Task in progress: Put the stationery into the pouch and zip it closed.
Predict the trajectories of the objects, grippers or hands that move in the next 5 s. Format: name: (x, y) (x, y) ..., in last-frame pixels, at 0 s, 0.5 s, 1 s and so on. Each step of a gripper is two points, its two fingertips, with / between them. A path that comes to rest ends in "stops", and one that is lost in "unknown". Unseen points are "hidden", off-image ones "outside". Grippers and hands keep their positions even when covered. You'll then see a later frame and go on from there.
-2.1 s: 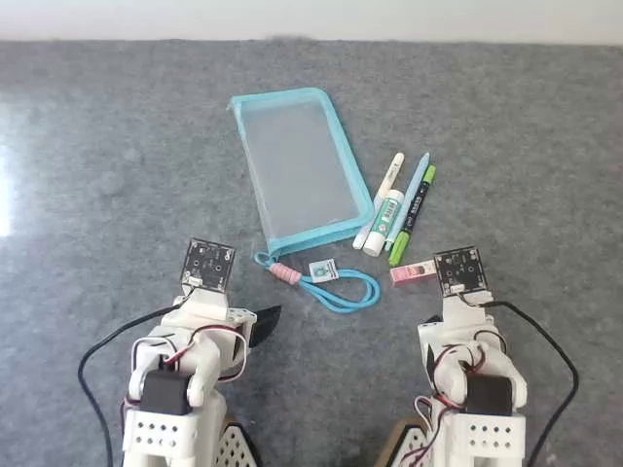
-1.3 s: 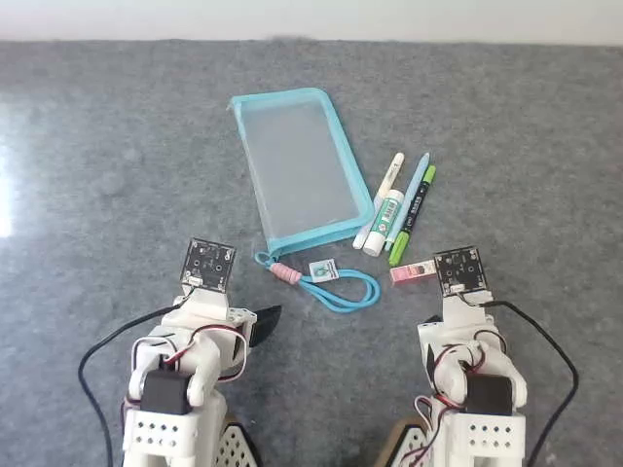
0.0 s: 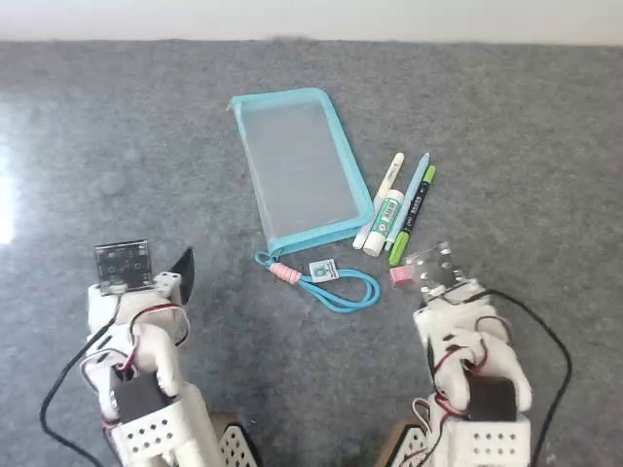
blue mesh zipper pouch: (301, 171) (301, 171) (301, 171) (301, 171) (301, 170) (300, 169) (310, 132) (305, 164) (305, 185) (302, 191) (296, 184)
left gripper: (191, 247)/(141, 265) (195, 257)/(139, 272) (173, 280)/(122, 297) (163, 287)/(115, 306) (155, 283)/(108, 306) (175, 277)/(124, 294) (257, 250)/(179, 243) (269, 243)/(171, 235) (267, 238)/(158, 237) (275, 243)/(166, 238) (252, 231)/(171, 237)
right gripper: (441, 291)/(432, 295) (371, 256)/(359, 266) (313, 260)/(292, 281) (303, 266)/(287, 282) (295, 270)/(287, 278) (308, 248)/(300, 256) (321, 183)/(313, 192) (324, 214)/(316, 222) (316, 235)/(307, 243) stops

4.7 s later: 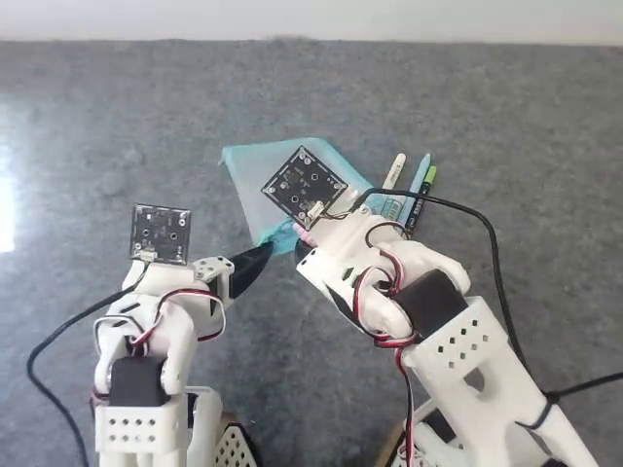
blue mesh zipper pouch: (301, 190) (293, 180) (290, 183) (300, 183) (305, 181) (299, 178) (293, 181) (290, 190) (284, 203) (278, 208) (274, 206)
left gripper: (274, 241)/(169, 237) (237, 224)/(172, 237) (228, 228)/(176, 238) (245, 237)/(173, 239) (256, 239)/(170, 239) (256, 233)/(169, 239) (257, 230)/(171, 239) (257, 228)/(174, 239) (235, 235)/(175, 238) (209, 234)/(181, 238) (207, 233)/(182, 238)
right gripper: (313, 236)/(304, 245) (312, 236)/(303, 246) (365, 228)/(357, 236) (360, 222)/(352, 230) (353, 212)/(344, 221) (343, 203)/(335, 212) (337, 209)/(330, 219) (332, 224)/(325, 233) (329, 251)/(322, 261) (338, 254)/(332, 263) (355, 240)/(349, 249)

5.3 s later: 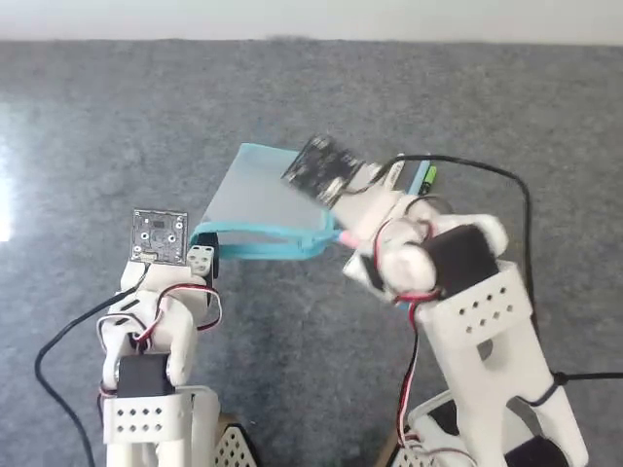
blue mesh zipper pouch: (273, 205) (269, 203) (285, 185) (271, 194) (271, 194) (268, 195) (268, 195) (268, 195) (268, 195) (275, 191) (290, 175)
left gripper: (205, 233)/(181, 238) (201, 234)/(177, 238) (214, 221)/(191, 223) (201, 233)/(179, 236) (184, 239)/(152, 245) (102, 243)/(75, 258) (84, 241)/(57, 258) (82, 236)/(56, 254) (83, 234)/(56, 253) (127, 237)/(91, 252) (211, 252)/(151, 251)
right gripper: (360, 237)/(353, 247) (361, 215)/(327, 302) (389, 215)/(341, 292) (393, 224)/(343, 295) (365, 252)/(318, 306) (331, 273)/(292, 311) (318, 278)/(284, 312) (310, 302)/(286, 328) (302, 311)/(292, 322) (319, 278)/(311, 286) (344, 225)/(335, 232)

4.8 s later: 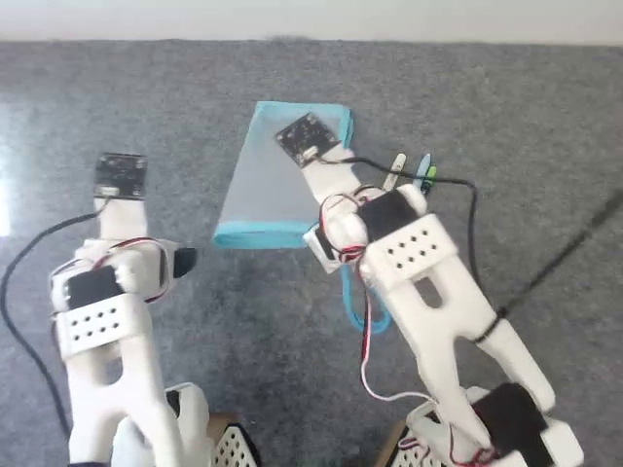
blue mesh zipper pouch: (287, 176) (296, 173) (303, 184) (311, 194) (316, 197) (293, 200) (254, 207) (234, 209) (226, 208) (217, 207) (215, 207)
left gripper: (197, 250)/(143, 253) (233, 256)/(162, 249) (252, 245)/(165, 238) (250, 228)/(160, 223) (247, 220)/(159, 218) (221, 221)/(155, 222) (179, 224)/(146, 227) (159, 228)/(141, 232) (155, 231)/(136, 236) (151, 235)/(132, 241) (151, 236)/(132, 242)
right gripper: (340, 231)/(331, 237) (351, 216)/(342, 224) (363, 225)/(355, 234) (360, 245)/(349, 253) (355, 253)/(344, 262) (372, 246)/(351, 264) (403, 234)/(362, 265) (424, 239)/(378, 269) (440, 255)/(396, 274) (455, 272)/(413, 279) (462, 269)/(424, 267)

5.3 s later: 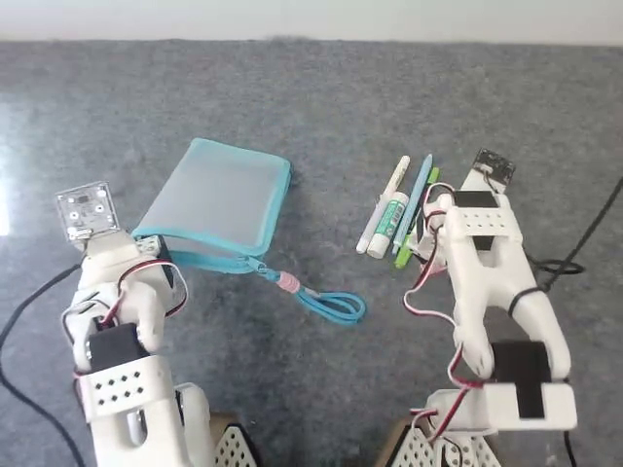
blue mesh zipper pouch: (216, 206) (216, 206) (248, 199) (273, 192) (275, 186) (277, 180) (278, 178) stops
small pink eraser: (444, 265) (441, 267) (392, 253) (323, 280) hidden hidden (307, 273) (307, 287) (309, 310) (310, 324) (310, 324)
left gripper: (154, 235)/(134, 241) (154, 236)/(135, 242) (194, 238)/(174, 239) (227, 238)/(207, 236) (232, 235)/(212, 235) (233, 235)/(210, 237) (206, 232)/(177, 240) (187, 229)/(155, 240) stops
right gripper: (462, 259)/(428, 253) (450, 259)/(437, 275) (400, 250)/(390, 262) (336, 278)/(324, 290) (310, 264)/(298, 277) (311, 237)/(299, 248) (317, 257)/(305, 268) (323, 267)/(308, 282) (328, 259)/(308, 279) (331, 252)/(308, 273) (330, 246)/(311, 264)

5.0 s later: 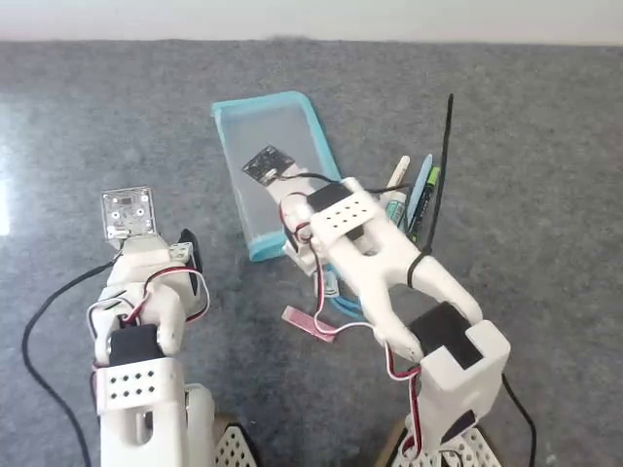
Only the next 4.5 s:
blue mesh zipper pouch: (280, 174) (280, 174) (278, 175) (278, 180) (282, 183) (287, 183) (288, 187) (286, 193) (283, 198) (268, 200)
left gripper: (186, 229)/(154, 240) (186, 229)/(154, 240) (189, 225)/(143, 239) (209, 224)/(135, 234) (235, 227)/(147, 230) (234, 220)/(147, 229) (232, 227)/(152, 230) (235, 227)/(161, 230) (237, 227)/(169, 230) (212, 231)/(178, 231)
right gripper: (330, 246)/(311, 264) (324, 254)/(314, 262) (338, 232)/(328, 240) (347, 214)/(338, 223) (349, 214)/(340, 223) (350, 214)/(341, 223) (349, 220)/(341, 229) (348, 228)/(339, 237) (347, 236)/(338, 246) (350, 247)/(343, 257)

